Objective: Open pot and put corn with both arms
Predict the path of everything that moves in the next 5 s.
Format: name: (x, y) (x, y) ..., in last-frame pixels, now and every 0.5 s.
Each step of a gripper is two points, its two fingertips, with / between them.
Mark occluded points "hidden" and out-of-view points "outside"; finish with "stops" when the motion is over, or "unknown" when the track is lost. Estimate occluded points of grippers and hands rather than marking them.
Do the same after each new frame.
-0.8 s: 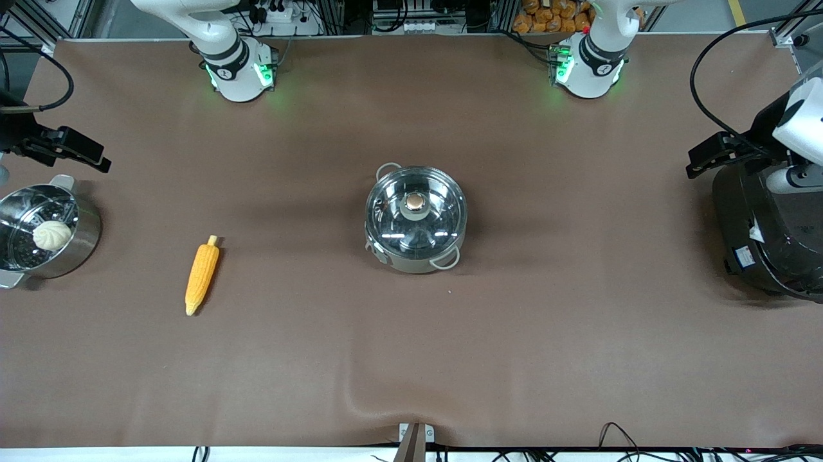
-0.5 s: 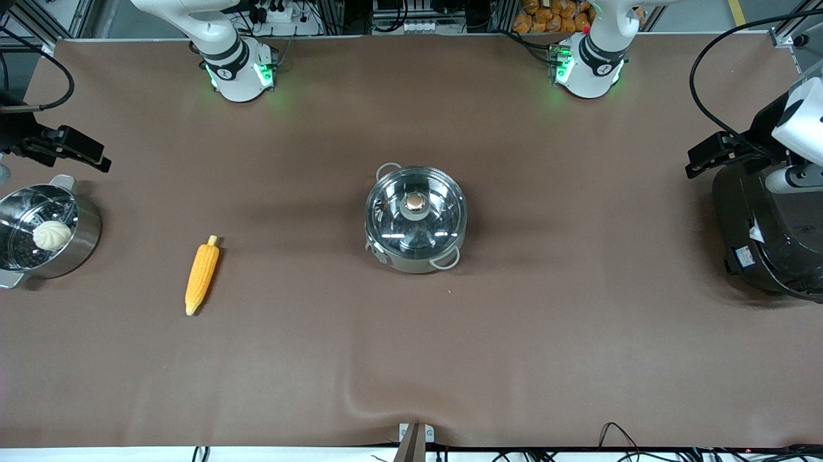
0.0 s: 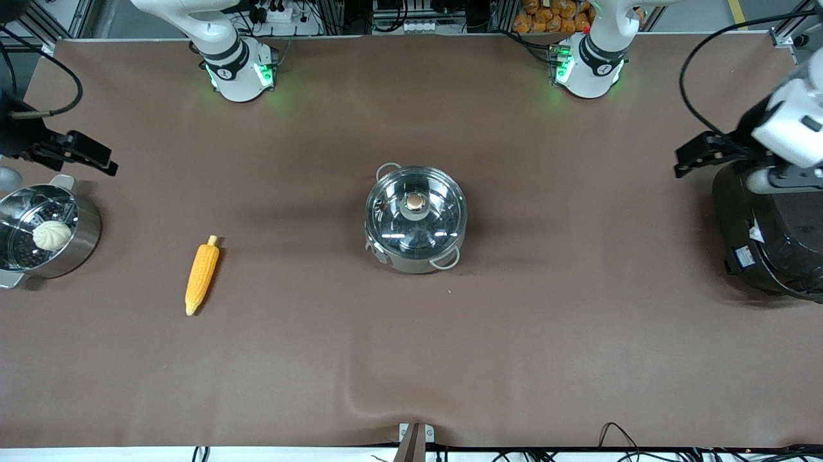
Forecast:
yellow corn cob: (202, 275) (202, 275) (202, 275) (202, 275) (202, 275) (204, 275) (209, 273) (215, 272) (224, 269) (274, 242) (370, 211)
glass pot lid with knob: (415, 210) (415, 210) (415, 210) (415, 210) (415, 210) (415, 210) (416, 210) (417, 209) (423, 209) (515, 221) (607, 236)
robot's left gripper: (679, 174)/(733, 172) (567, 167)/(616, 158) (468, 187)/(511, 174) (404, 206)/(439, 187) (401, 211)/(431, 195) (404, 212)/(430, 198) (407, 213)/(427, 203) (407, 213)/(424, 204) (409, 203)/(428, 195) (501, 216)/(524, 207) (609, 239)/(632, 232)
robot's right gripper: (64, 166)/(114, 171) (113, 216)/(157, 220) (150, 256)/(187, 261) (175, 266)/(209, 271) (186, 269)/(218, 273) (194, 268)/(216, 271) (198, 270)/(213, 272) (194, 273)/(210, 275) (220, 260)/(237, 263) (273, 231)/(290, 236) (368, 191)/(384, 197)

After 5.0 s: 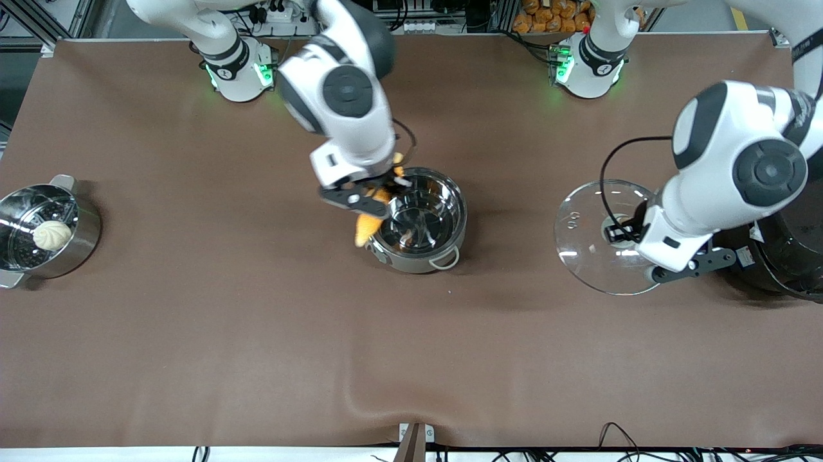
yellow corn cob: (378, 208) (408, 212) (410, 216) (407, 227) (413, 217) stops
glass pot lid with knob: (615, 237) (618, 250) (598, 245) stops
robot's left gripper: (612, 239)/(635, 233) (618, 253)/(637, 248) (597, 246)/(614, 242) (589, 245)/(611, 239) (610, 252)/(646, 242) (636, 241)/(679, 232) (668, 225)/(716, 219) (664, 205)/(716, 200) (658, 191)/(711, 187) (653, 187)/(706, 183) (660, 187)/(713, 183)
robot's right gripper: (374, 191)/(390, 196) (406, 196)/(421, 201) (410, 200)/(423, 205) (398, 216)/(419, 224) (396, 212)/(428, 225) (346, 205)/(381, 223) (147, 179)/(197, 189) (24, 184)/(80, 186) (35, 180)/(88, 182) (51, 162)/(101, 166) (56, 149)/(106, 153)

